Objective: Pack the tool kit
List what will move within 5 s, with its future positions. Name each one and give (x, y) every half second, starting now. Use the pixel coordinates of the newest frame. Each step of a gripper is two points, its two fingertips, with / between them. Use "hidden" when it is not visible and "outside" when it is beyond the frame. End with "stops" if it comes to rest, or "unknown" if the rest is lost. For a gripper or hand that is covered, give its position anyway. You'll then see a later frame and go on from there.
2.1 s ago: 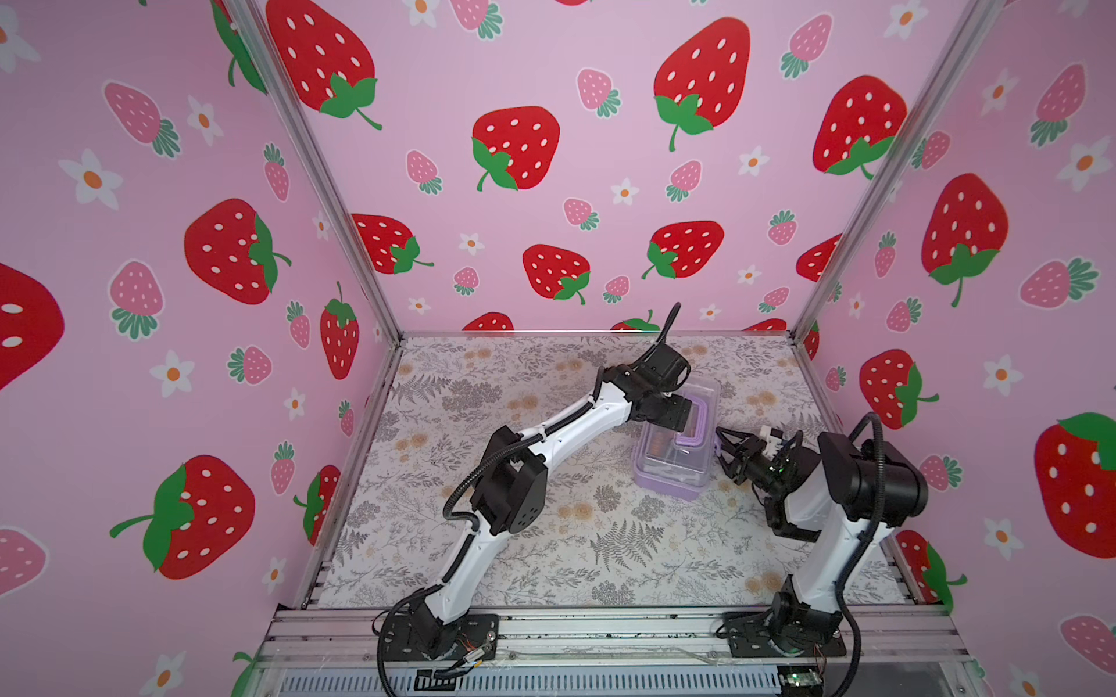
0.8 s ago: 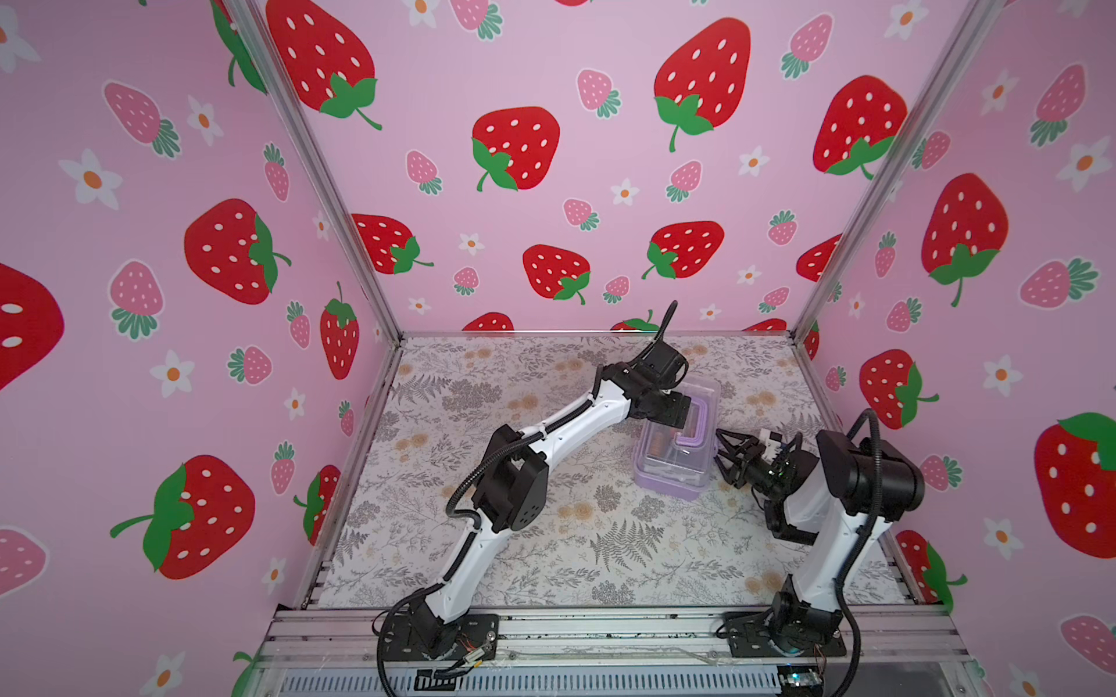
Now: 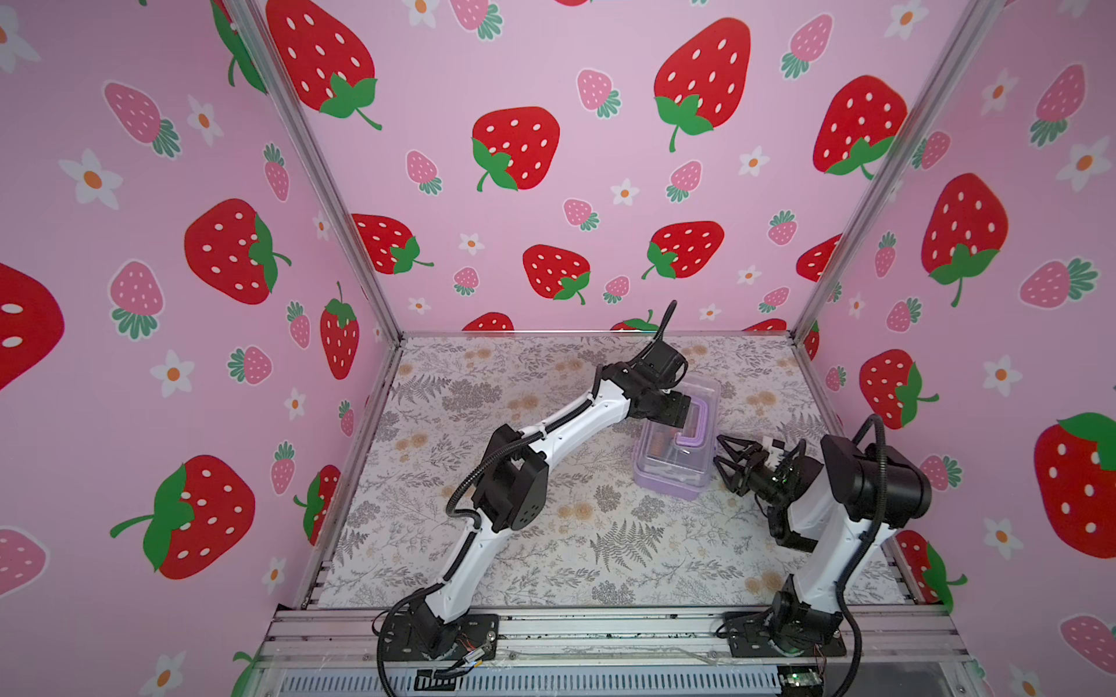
right gripper: (717, 436)/(713, 458) (717, 448)/(713, 460) (717, 450)/(717, 457) (729, 429)/(729, 434) (725, 437)/(725, 443) (722, 434)/(722, 439) (718, 430)/(718, 436) (717, 422)/(717, 427) stops

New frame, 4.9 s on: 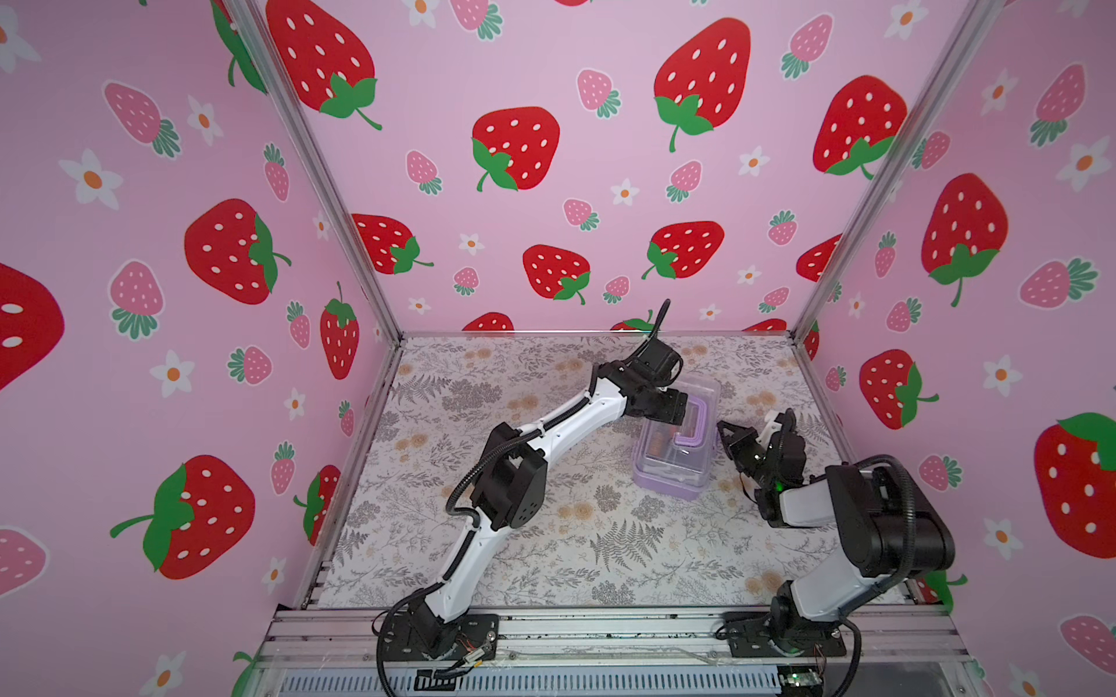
left gripper: (671, 422)/(677, 420) (668, 420)/(673, 418) (668, 419)/(673, 417) (668, 418)/(673, 416) (668, 418)/(673, 416) (668, 416)/(673, 415) (656, 422)/(662, 420) (579, 426)/(600, 425) (502, 430)/(537, 430) (445, 429)/(495, 428) (439, 431)/(486, 429)
right gripper: (717, 420)/(717, 425) (713, 420)/(713, 425) (713, 440)/(713, 445) (712, 447)/(712, 453) (711, 441)/(711, 446) (711, 443)/(710, 451) (732, 424)/(733, 431) (750, 426)/(746, 447) (769, 429)/(759, 462) (735, 435)/(779, 442) (741, 437)/(790, 443)

